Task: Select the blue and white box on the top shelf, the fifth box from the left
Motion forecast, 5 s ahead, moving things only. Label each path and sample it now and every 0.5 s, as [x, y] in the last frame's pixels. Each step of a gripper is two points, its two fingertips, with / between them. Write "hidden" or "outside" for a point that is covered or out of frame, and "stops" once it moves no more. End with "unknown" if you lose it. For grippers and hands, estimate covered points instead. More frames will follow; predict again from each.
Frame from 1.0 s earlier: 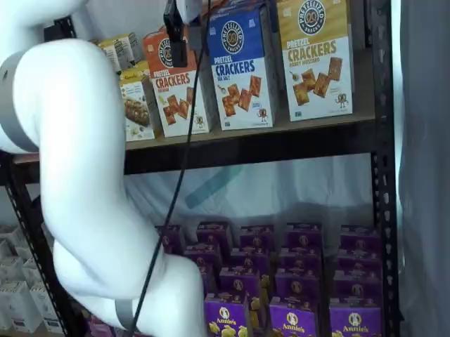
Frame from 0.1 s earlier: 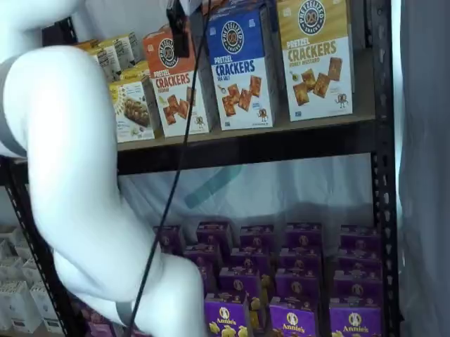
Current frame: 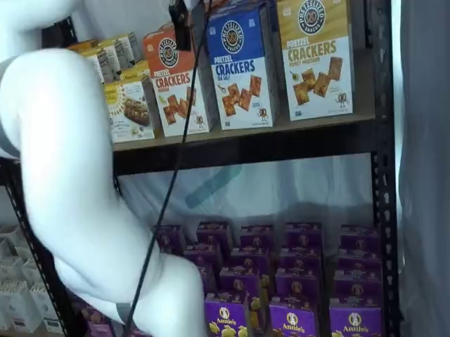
robot gripper: [184, 50]/[199, 38] [194, 33]/[206, 25] [205, 29]/[215, 22] [214, 28]/[222, 21] [223, 27]/[229, 21] [227, 26]/[233, 20] [230, 27]/[235, 22] [231, 32]/[236, 26] [231, 38]/[236, 32] [230, 43]/[236, 35] [229, 44]/[236, 37]

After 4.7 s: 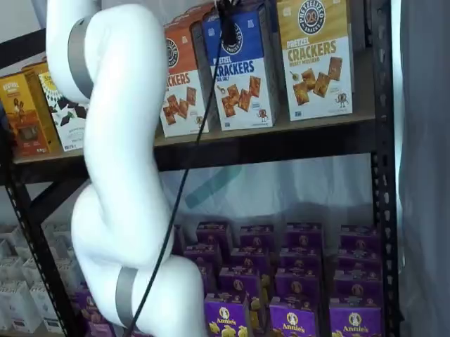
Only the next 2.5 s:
blue and white pretzel crackers box: [242, 69] [241, 69] [239, 69] [238, 70] [233, 70] [226, 71]
robot gripper: [229, 44]/[236, 36] [228, 44]/[235, 37] [228, 43]/[234, 37] [226, 43]/[233, 37] [223, 43]/[229, 37] [214, 43]/[222, 37]

